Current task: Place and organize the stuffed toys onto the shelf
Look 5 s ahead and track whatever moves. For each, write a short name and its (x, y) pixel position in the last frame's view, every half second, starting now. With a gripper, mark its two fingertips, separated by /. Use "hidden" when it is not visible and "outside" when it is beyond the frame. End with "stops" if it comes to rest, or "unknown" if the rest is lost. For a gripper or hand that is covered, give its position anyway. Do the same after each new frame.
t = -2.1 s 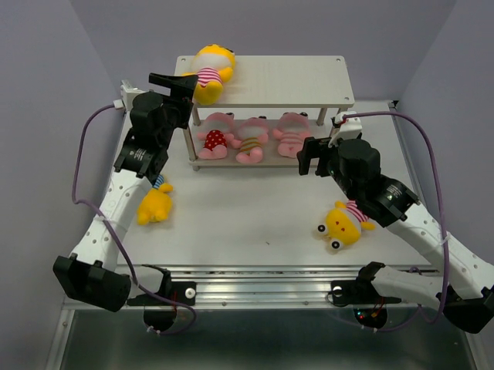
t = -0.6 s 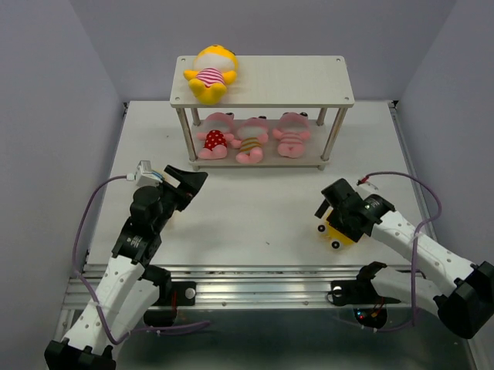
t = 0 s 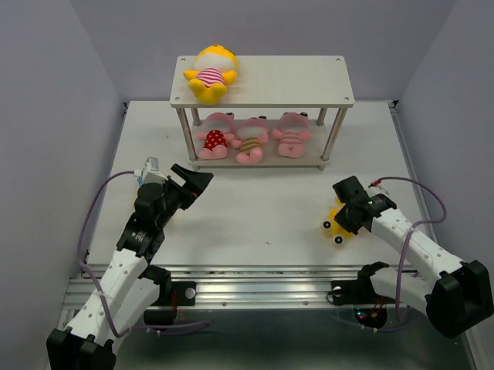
yellow plush toy with pink-striped shirt: (345, 218) (279, 206) (258, 204) (255, 204) (253, 204) (242, 182) (249, 97) (278, 70) (270, 68) (263, 68) (262, 67)
robot's left gripper: (198, 187)/(211, 174) (209, 194)/(224, 183) (218, 206)/(233, 199) (225, 208)/(237, 203) (236, 206)/(236, 206) (223, 188)/(224, 188) (226, 113)/(228, 113) (266, 89)/(268, 87) (255, 77)/(255, 73) (261, 85)/(262, 82) (260, 82)/(261, 78)
robot's right gripper: (343, 224)/(343, 224) (290, 216)/(290, 216) (267, 208)/(267, 207) (269, 208)/(269, 207) (268, 208)/(268, 207) (274, 191)/(294, 167) (317, 158)/(351, 156) (336, 158)/(368, 162) (339, 157)/(371, 162) (342, 158)/(374, 163) (343, 158)/(375, 163)

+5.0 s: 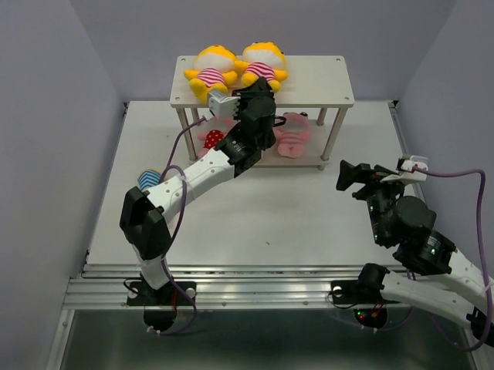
robot's left gripper: (260, 82)/(261, 78) (260, 93)/(264, 77) (261, 94)/(265, 73) (257, 91)/(264, 66) (256, 90)/(263, 64) (257, 90)/(267, 64) (254, 100)/(264, 77) (249, 112)/(259, 90) (229, 123)/(241, 103) (184, 189)/(198, 169) (182, 201)/(196, 181)
robot's right gripper: (343, 158)/(375, 163) (343, 159)/(375, 163) (342, 159)/(373, 163) (331, 160)/(364, 162) (329, 161)/(362, 162) (325, 162)/(358, 162) (318, 165)/(350, 163) (310, 168)/(342, 163) (297, 148)/(329, 147) (258, 122)/(287, 119) (259, 105)/(283, 103)

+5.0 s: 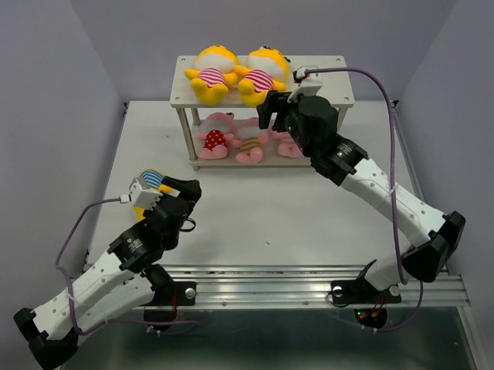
yellow plush toy with blue-striped shirt: (154, 197) (154, 197) (154, 197) (154, 197) (154, 197) (159, 198) (180, 198) (211, 200) (247, 198) (256, 196) (257, 194)
robot's left gripper: (182, 201)/(196, 181) (177, 200)/(190, 179) (173, 201)/(186, 180) (159, 203)/(173, 180) (143, 213)/(154, 189) (145, 215)/(153, 197) (155, 202)/(155, 202) (199, 203)/(199, 203) (237, 199)/(237, 199) (241, 195)/(241, 195) (242, 195)/(242, 195)
robot's right gripper: (260, 104)/(284, 102) (265, 99)/(289, 98) (267, 98)/(291, 97) (258, 106)/(286, 98) (286, 120)/(315, 109) (294, 123)/(324, 115) (287, 148)/(313, 138) (269, 182)/(290, 172) (274, 187)/(295, 186) (272, 195)/(290, 192) (276, 192)/(280, 191)

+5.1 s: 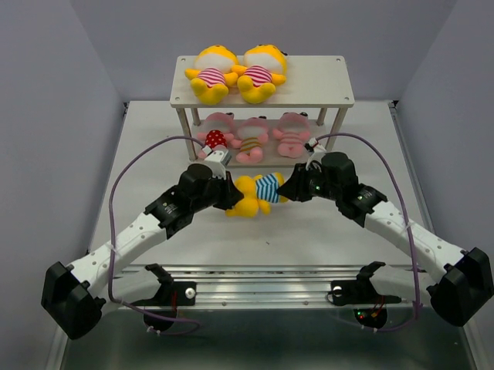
yellow plush toy with blue-striped shirt: (257, 194) (273, 172) (301, 122) (328, 75) (354, 29) (311, 66) (312, 73) (318, 75) stops
robot's left gripper: (242, 195)/(242, 195) (229, 188)/(251, 193) (220, 182)/(243, 185) (222, 183)/(245, 186) (222, 183)/(245, 186) (219, 182)/(243, 185) (219, 183)/(243, 185) (219, 183)/(243, 185) (219, 183)/(243, 185) (217, 183)/(241, 184) (204, 184)/(229, 180)
robot's right gripper: (276, 191)/(279, 191) (287, 179)/(287, 179) (326, 117)/(326, 117) (361, 77)/(361, 77) (361, 38)/(361, 38) (310, 82)/(310, 82) (315, 99)/(318, 93) (310, 121)/(323, 96) (307, 113)/(330, 83) (330, 70)/(371, 61) (359, 130)/(391, 142)

